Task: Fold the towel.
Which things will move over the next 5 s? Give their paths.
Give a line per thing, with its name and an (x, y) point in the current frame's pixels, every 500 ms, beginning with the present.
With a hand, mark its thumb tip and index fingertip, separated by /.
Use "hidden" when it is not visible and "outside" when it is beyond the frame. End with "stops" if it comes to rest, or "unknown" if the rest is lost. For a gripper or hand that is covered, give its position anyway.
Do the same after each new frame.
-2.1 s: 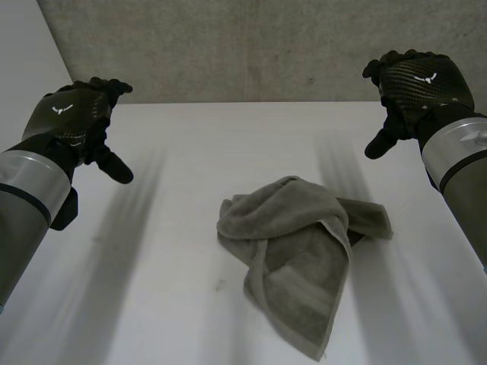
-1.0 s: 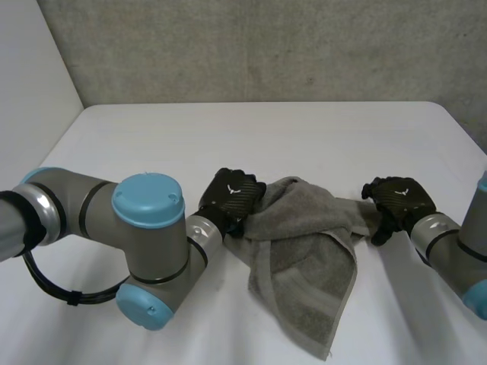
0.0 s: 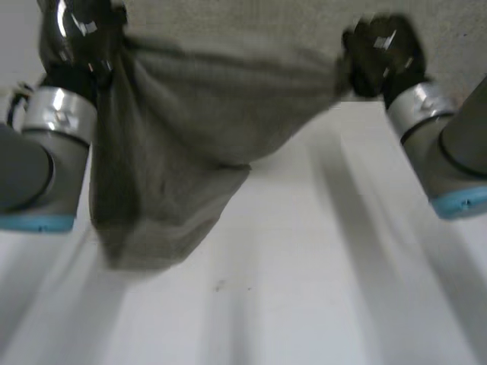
grey towel: (190, 133) (238, 195) (242, 213) (236, 220) (232, 224) (232, 224) (238, 179) (255, 151) (270, 198) (272, 199) (277, 204)
left robot hand: (111, 70)/(122, 23) (211, 191)/(231, 152) (183, 223)/(205, 177) (123, 232)/(146, 177) (93, 242)/(117, 185) (108, 252)/(131, 208) (127, 180)/(139, 153) (136, 162)/(151, 135) (156, 240)/(177, 210) (173, 234)/(204, 196) (179, 228)/(212, 193)
right robot hand: (356, 88)/(346, 49) (380, 178)/(368, 149) (342, 218)/(317, 184) (289, 246)/(247, 202) (254, 258)/(211, 215) (247, 246)/(225, 222) (292, 150)/(278, 121) (345, 148)/(327, 116) (365, 238)/(342, 203) (381, 245)/(360, 208) (396, 257)/(367, 222)

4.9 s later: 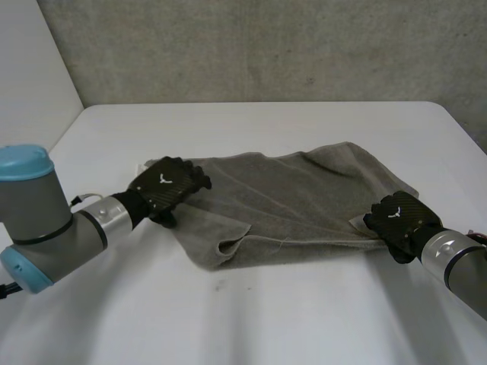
grey towel: (277, 204) (278, 204) (276, 200) (270, 190) (264, 180) (260, 178) (256, 179) (255, 187) (255, 190) (255, 190) (262, 202)
left robot hand: (172, 224)/(208, 186) (209, 245)/(228, 225) (214, 237)/(223, 225) (173, 186)/(185, 165) (132, 136)/(146, 105) (118, 151)/(133, 118) (111, 182)/(126, 149) (111, 213)/(127, 178) (111, 220)/(128, 185) (109, 219)/(126, 184) (97, 231)/(116, 194)
right robot hand: (396, 257)/(368, 222) (396, 257)/(367, 222) (392, 236)/(365, 202) (382, 185)/(361, 153) (372, 133)/(356, 104) (367, 161)/(354, 130) (364, 208)/(353, 175) (375, 217)/(356, 182) (351, 215)/(326, 184) (338, 211)/(318, 188) (384, 220)/(367, 193)

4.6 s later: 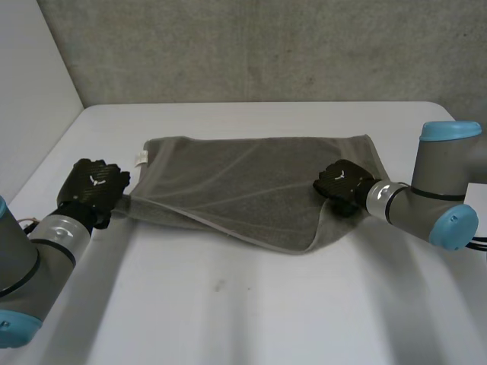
grey towel: (255, 190) (264, 205) (272, 221) (271, 217) (272, 206) (271, 208) (271, 208) (302, 212) (306, 216) (282, 219) (270, 221)
left robot hand: (109, 219)/(126, 184) (94, 234)/(114, 197) (79, 249)/(102, 210) (128, 204)/(145, 175) (139, 177)/(155, 141) (131, 186)/(154, 128) (125, 216)/(150, 150) (124, 221)/(149, 153) (121, 219)/(146, 149) (144, 206)/(169, 135) (183, 209)/(206, 141)
right robot hand: (336, 210)/(318, 189) (396, 222)/(379, 194) (457, 235)/(441, 199) (408, 199)/(396, 170) (394, 170)/(386, 130) (402, 181)/(399, 130) (415, 229)/(410, 199) (456, 227)/(456, 209) (383, 192)/(375, 165) (294, 195)/(277, 147) (298, 228)/(280, 175)

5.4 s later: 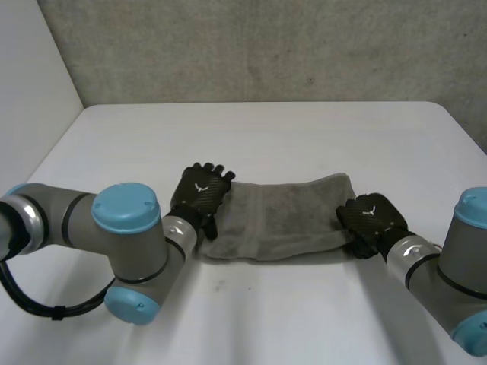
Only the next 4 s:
grey towel: (275, 220) (251, 224) (232, 230) (232, 231) (231, 230) hidden hidden hidden hidden
left robot hand: (212, 236)/(232, 176) (185, 222)/(208, 152) (169, 196)/(188, 121) (196, 252)/(211, 190) (155, 166)/(168, 77) (142, 161)/(152, 70) (129, 157)/(137, 63) (125, 165)/(131, 71) (124, 169)/(131, 76)
right robot hand: (351, 249)/(340, 214) (291, 203)/(271, 155) (251, 214)/(230, 147) (260, 246)/(250, 195) (337, 141)/(339, 65) (348, 140)/(350, 62) (359, 140)/(361, 59) stops

